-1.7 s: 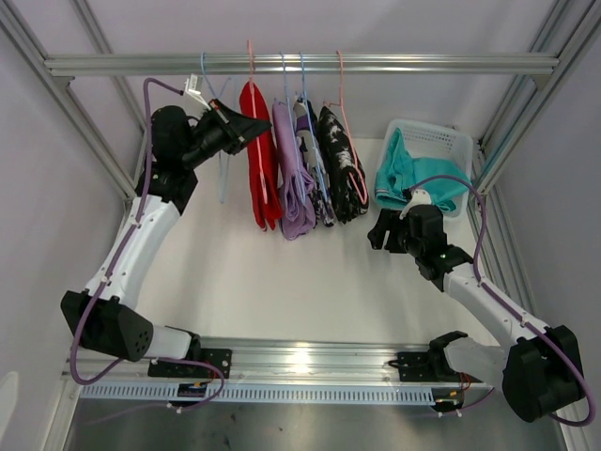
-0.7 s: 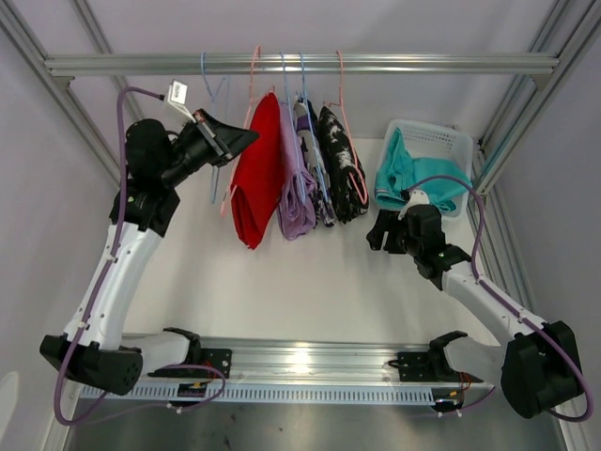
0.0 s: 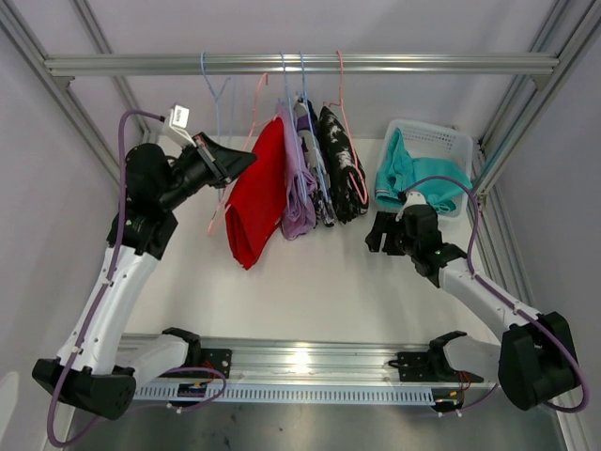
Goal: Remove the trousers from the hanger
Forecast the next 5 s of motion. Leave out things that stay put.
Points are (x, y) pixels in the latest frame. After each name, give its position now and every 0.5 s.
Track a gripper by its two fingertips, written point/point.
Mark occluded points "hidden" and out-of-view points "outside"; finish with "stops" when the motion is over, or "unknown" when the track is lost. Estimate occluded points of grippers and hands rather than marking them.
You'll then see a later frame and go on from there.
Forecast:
red trousers: (257, 194) (253, 202) (252, 206) (251, 207) (248, 211) (244, 216) (241, 216) stops
pink wire hanger: (242, 158) (242, 175) (240, 184) (238, 184) (230, 185) (220, 185) stops
left gripper: (256, 155)/(256, 159) (252, 172)/(252, 176) (248, 182)/(248, 185) (245, 182)/(245, 186) (239, 181)/(239, 185) (230, 180)/(230, 183) (226, 181)/(226, 185) stops
right gripper: (372, 249)/(387, 253) (369, 252)/(384, 254) (367, 253)/(382, 255) (363, 256)/(379, 257) (338, 273)/(354, 269) (308, 293)/(323, 284) (268, 279)/(283, 271) (246, 264)/(262, 256) (233, 252)/(249, 246) (228, 243)/(242, 239) (228, 227)/(234, 225)

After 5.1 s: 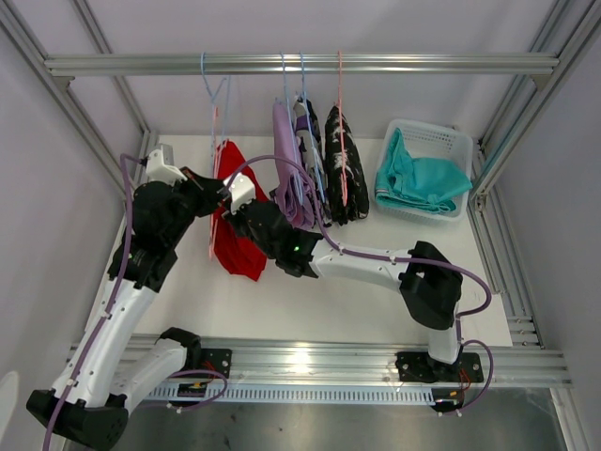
red trousers: (240, 212) (250, 209) (256, 209) (257, 178) (278, 176) (343, 207) (383, 227) (396, 233) (409, 239) (416, 242) (426, 245)
pink wire hanger: (216, 184) (224, 180) (230, 181) (236, 182) (244, 179) (250, 177) (252, 175) (252, 174) (252, 172) (254, 173) (257, 174)
blue wire hanger: (292, 133) (292, 133) (294, 133) (295, 133) (295, 133) (298, 131) (300, 129) (302, 127) (303, 125) (301, 126) (298, 129)
empty light blue wire hanger: (217, 127) (219, 127) (216, 125) (221, 110) (228, 93) (231, 88) (230, 91) (229, 99) (228, 106) (227, 109) (226, 112)
left gripper: (225, 180)/(225, 184) (227, 178)/(227, 181) (231, 178)/(231, 182) (236, 182)/(236, 186) (240, 195)/(240, 199) (243, 199)/(243, 203) (244, 198)/(244, 201) (243, 193)/(243, 197) (242, 188)/(242, 192) stops
right gripper: (228, 223)/(233, 221) (241, 211)/(246, 209) (254, 195)/(259, 192) (251, 168)/(255, 165) (290, 198)/(294, 194) (376, 211)/(379, 206) (427, 220)/(428, 215) (441, 235)/(443, 229) (456, 249)/(457, 243) (458, 250)/(461, 245) (459, 242)/(463, 239)

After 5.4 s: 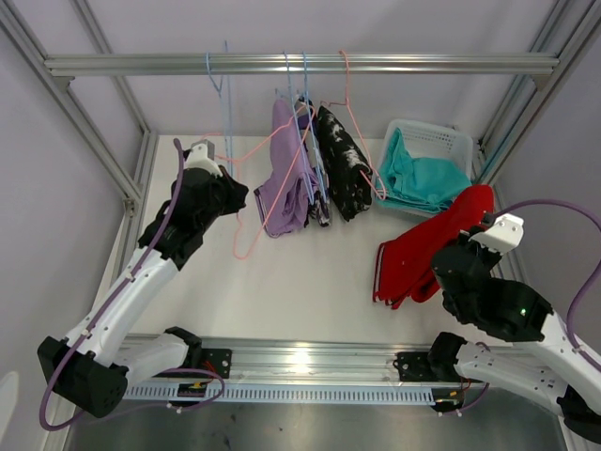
red trousers: (433, 248) (435, 229) (436, 212) (438, 195) (429, 199) (421, 197) (419, 186) (422, 177) (424, 168) stops
pink wire hanger: (259, 176) (264, 176) (270, 176) (275, 177) (276, 177) (278, 178) (279, 179) (281, 179) stops
empty light blue wire hanger: (225, 114) (228, 117) (232, 122) (235, 126) (236, 127) (237, 126) stops
left gripper: (248, 188)/(248, 192) (252, 188)/(252, 192) (257, 189)/(257, 193) (262, 190)/(262, 193) (264, 190)/(264, 194) (266, 190)/(266, 194) (267, 191)/(267, 195) stops
right gripper: (460, 237)/(465, 234) (449, 209)/(453, 206) (435, 182)/(440, 179) (422, 154)/(427, 152) (410, 152)/(415, 150) (408, 148)/(413, 146) (409, 135)/(415, 135) (408, 127)/(416, 129) (406, 119)/(416, 123) (402, 116)/(416, 121) (401, 131)/(417, 137)

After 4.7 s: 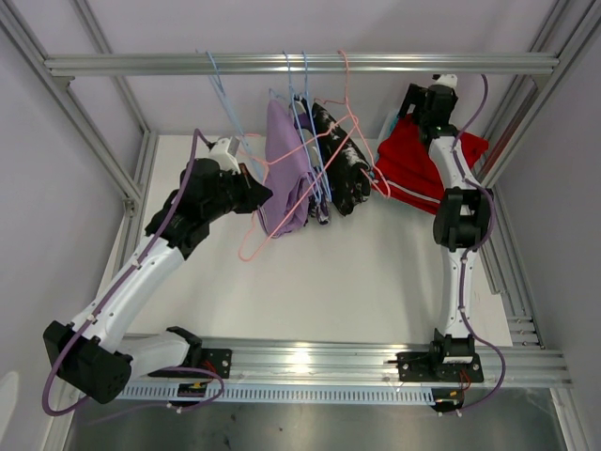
red trousers: (425, 163) (425, 164) (425, 165) (426, 164) (426, 163) (425, 164) (423, 166) (420, 168) (417, 179) (416, 193) (416, 198)
white plastic basket: (424, 161) (424, 161) (424, 161) (424, 161) (424, 161) (424, 161) (423, 161) (420, 164) (417, 174) (414, 187) (413, 191)
right gripper: (400, 116)/(416, 122) (402, 141)/(417, 146) (394, 162)/(410, 167) (394, 170)/(409, 175) (394, 178)/(409, 183) (397, 163)/(412, 168) (402, 140)/(417, 145) (400, 161)/(416, 165) (397, 171)/(413, 176) (396, 182)/(412, 187) (399, 178)/(415, 183)

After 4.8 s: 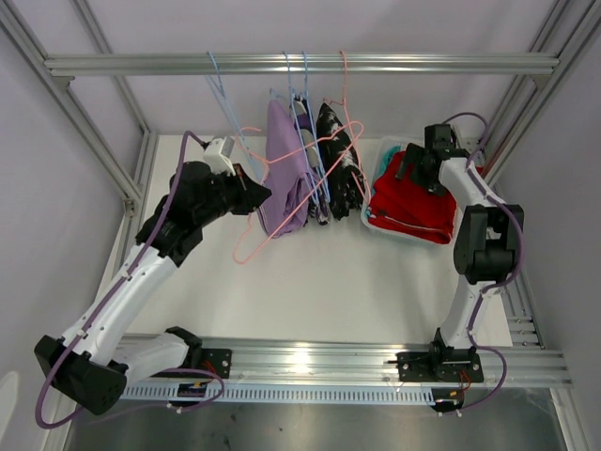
pink wire hanger: (285, 181) (272, 185) (264, 193) (259, 203) (254, 211) (248, 216) (241, 221) (256, 220) (261, 209) (231, 187) (232, 162)
empty light blue wire hanger: (237, 126) (239, 127) (236, 126) (230, 125) (225, 125) stops
left gripper: (270, 191)/(270, 195) (257, 189)/(257, 193) (249, 195)/(249, 199) (245, 206)/(245, 210) (241, 215)/(241, 219) (239, 219)/(239, 223) (237, 223)/(237, 227) (254, 227)/(254, 231) (262, 211)/(262, 215) (237, 190)/(237, 194) (241, 161)/(241, 165)
right gripper: (397, 178)/(413, 182) (403, 178)/(420, 184) (404, 183)/(421, 190) (401, 193)/(419, 199) (399, 200)/(416, 206) (397, 202)/(415, 208) (396, 205)/(414, 210) stops

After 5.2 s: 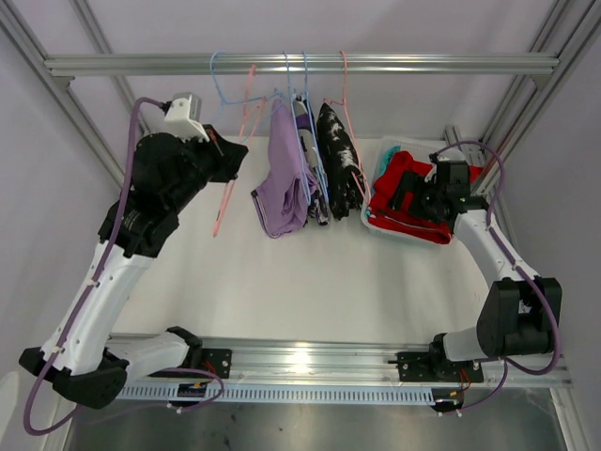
pink wire hanger: (238, 151) (233, 133) (235, 132) (237, 131) (239, 130) (237, 128) (237, 128) (238, 128) (227, 128) (233, 128) (226, 128)
purple trousers: (284, 176) (284, 176) (284, 176) (284, 176) (284, 176) (284, 176) (283, 175) (283, 174) (281, 166) (274, 166) (269, 175)
blue wire hanger: (293, 132) (293, 132) (293, 132) (293, 132) (293, 132) (293, 132) (291, 131) (289, 131) (283, 126) (271, 121) (260, 130)
left gripper: (248, 148)/(248, 151) (235, 133)/(235, 138) (248, 136)/(240, 148) (261, 140)/(246, 159) (274, 143)/(253, 169) (304, 144)/(280, 163) (309, 142)/(296, 154) (310, 140)/(309, 145) (299, 134)/(299, 138) (285, 130)/(285, 133) (271, 138)/(271, 142)
right gripper: (393, 207)/(411, 212) (389, 208)/(408, 213) (388, 209)/(407, 214) (386, 210)/(406, 214) (384, 211)/(405, 214) stops

